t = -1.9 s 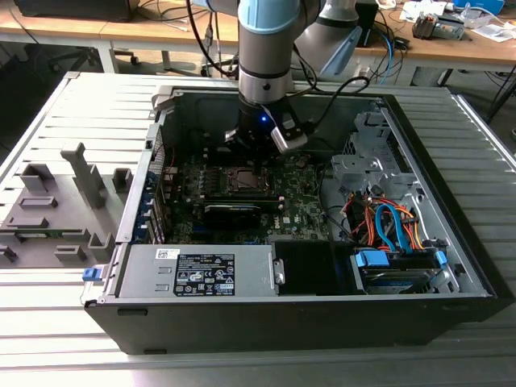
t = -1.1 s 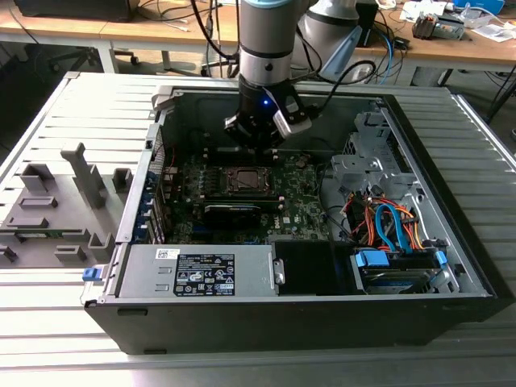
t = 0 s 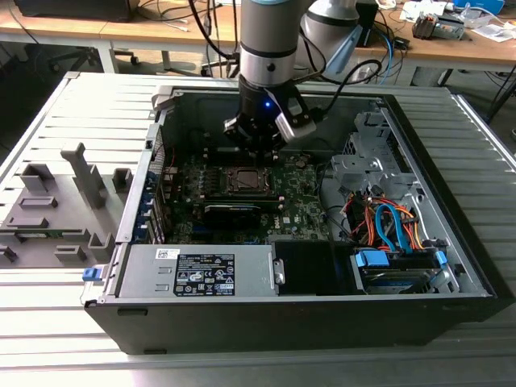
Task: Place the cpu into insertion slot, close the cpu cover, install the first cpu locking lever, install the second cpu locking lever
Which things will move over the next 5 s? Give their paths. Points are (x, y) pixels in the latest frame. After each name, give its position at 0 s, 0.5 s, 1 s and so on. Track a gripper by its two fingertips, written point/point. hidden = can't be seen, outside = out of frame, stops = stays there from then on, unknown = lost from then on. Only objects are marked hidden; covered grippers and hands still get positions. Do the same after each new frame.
gripper: (259, 166)/(259, 166) (259, 168)/(259, 168) (259, 168)/(259, 168) (259, 169)/(259, 169) (259, 170)/(259, 170) (259, 171)/(259, 171) (259, 171)/(259, 171) (259, 172)/(259, 172) (259, 173)/(259, 173) (259, 175)/(259, 175) (259, 178)/(259, 178)

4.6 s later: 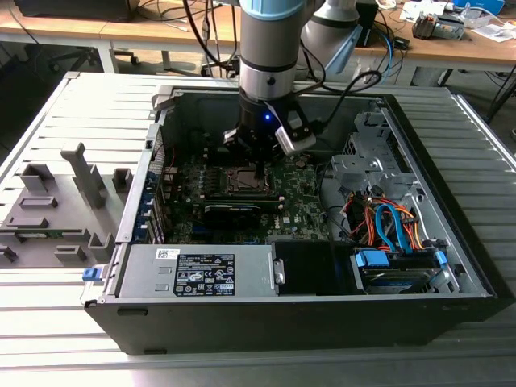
gripper: (259, 176)/(259, 176) (259, 179)/(259, 179) (260, 183)/(260, 183) (263, 185)/(263, 185) (263, 187)/(263, 187) (263, 190)/(263, 190) (263, 191)/(263, 191) (263, 193)/(263, 193) (262, 194)/(262, 194) (260, 194)/(259, 194) (254, 194)/(254, 194)

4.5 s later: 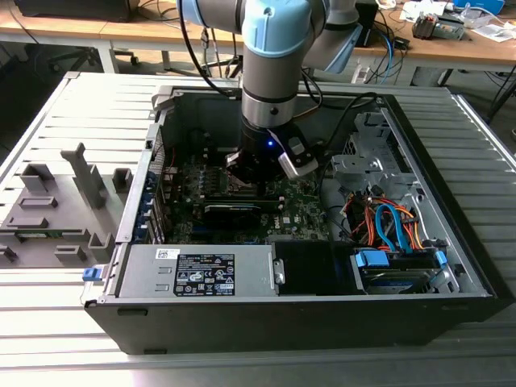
gripper: (260, 194)/(259, 194) (254, 194)/(254, 194) (251, 194)/(251, 194) (247, 194)/(247, 194) (244, 194)/(244, 194) (240, 194)/(239, 194) (236, 194)/(236, 194) (233, 195)/(233, 195) (230, 195)/(230, 195) stops

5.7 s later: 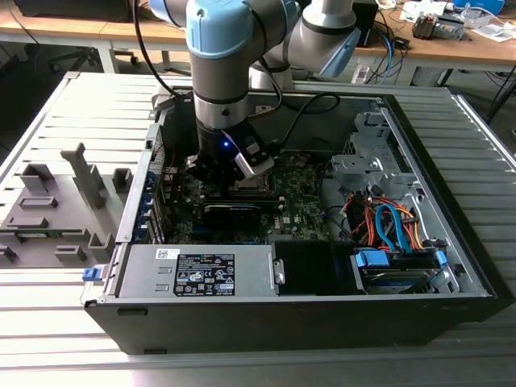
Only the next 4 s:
gripper: (225, 195)/(225, 195) (225, 194)/(224, 194) (225, 192)/(224, 192) (225, 192)/(224, 192) (225, 192)/(225, 192) (225, 193)/(225, 193) (229, 188)/(229, 188) (240, 185)/(240, 185) (241, 184)/(240, 184)

